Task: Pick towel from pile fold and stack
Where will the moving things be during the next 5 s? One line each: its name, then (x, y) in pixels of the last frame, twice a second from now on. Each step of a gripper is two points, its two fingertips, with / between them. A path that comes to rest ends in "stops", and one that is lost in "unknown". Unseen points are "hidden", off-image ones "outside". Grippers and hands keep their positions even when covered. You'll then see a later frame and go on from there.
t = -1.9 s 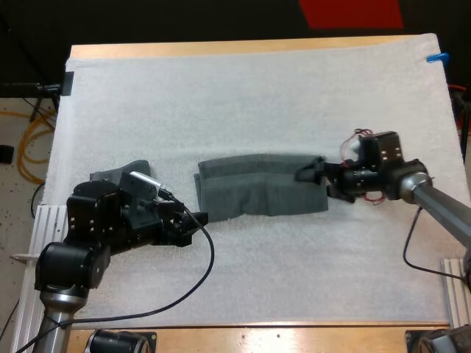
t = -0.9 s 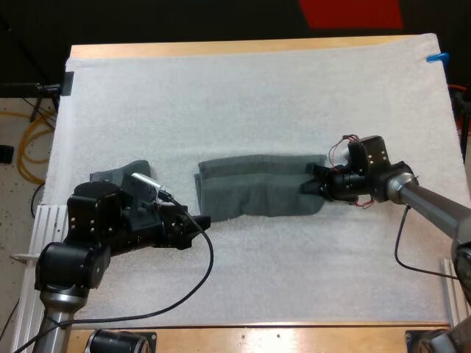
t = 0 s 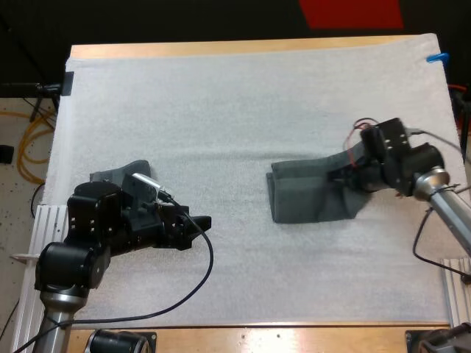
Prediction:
dark grey towel: (320, 188) (314, 189) (307, 190) (305, 191) (305, 191) (305, 191) (306, 192) (305, 193) (272, 190) (154, 177) (136, 181)
robot's left gripper: (191, 211)/(211, 217) (193, 212)/(212, 218) (193, 211)/(212, 219) (194, 193)/(220, 198) (249, 176)/(275, 168) (277, 180)/(305, 170) (281, 190)/(309, 177) (294, 196)/(314, 188) (276, 182)/(277, 182) (152, 165)/(153, 165) (127, 169)/(128, 169)
robot's right gripper: (350, 176)/(351, 176) (297, 187)/(300, 186) (273, 179)/(308, 160) (303, 191)/(339, 152) (346, 230)/(387, 180) (372, 241)/(421, 197) stops

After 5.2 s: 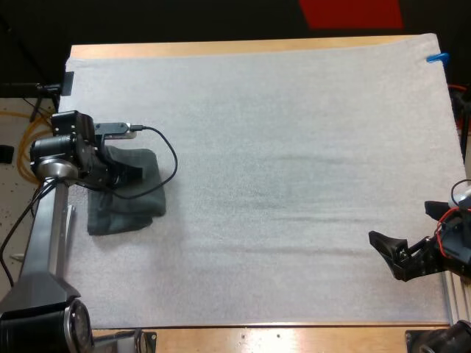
dark grey towel: (132, 181) (109, 188) (115, 173) (114, 180) (109, 191) (107, 194) stops
robot's left gripper: (119, 170)/(120, 170) (91, 179)/(92, 178) (107, 163)/(108, 163) (109, 174)/(110, 173) (82, 182)/(104, 176) (67, 174)/(93, 168) (98, 202)/(122, 197) (85, 155)/(111, 151) (162, 142)/(189, 150) (115, 138)/(144, 141) (75, 164)/(110, 167)
robot's right gripper: (371, 238)/(421, 196) (371, 238)/(421, 196) (371, 238)/(421, 196) (371, 238)/(421, 196) (370, 235)/(420, 192) (345, 234)/(386, 187) (333, 225)/(370, 177) (332, 223)/(370, 175) (342, 185)/(389, 150) (408, 167)/(469, 143) (434, 201)/outside

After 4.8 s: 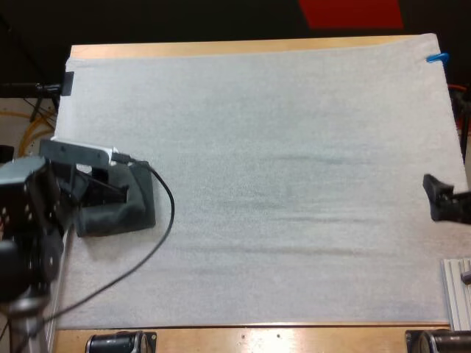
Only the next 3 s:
robot's left gripper: (73, 154)/(106, 155) (53, 207)/(92, 209) (59, 313)/(96, 315) (67, 296)/(102, 295) (88, 257)/(119, 257) (91, 251)/(122, 251) (91, 251)/(122, 251)
robot's right gripper: (427, 185)/outside (446, 239)/outside (442, 309)/outside (439, 279)/outside (419, 254)/outside (412, 255)/outside (412, 255)/outside

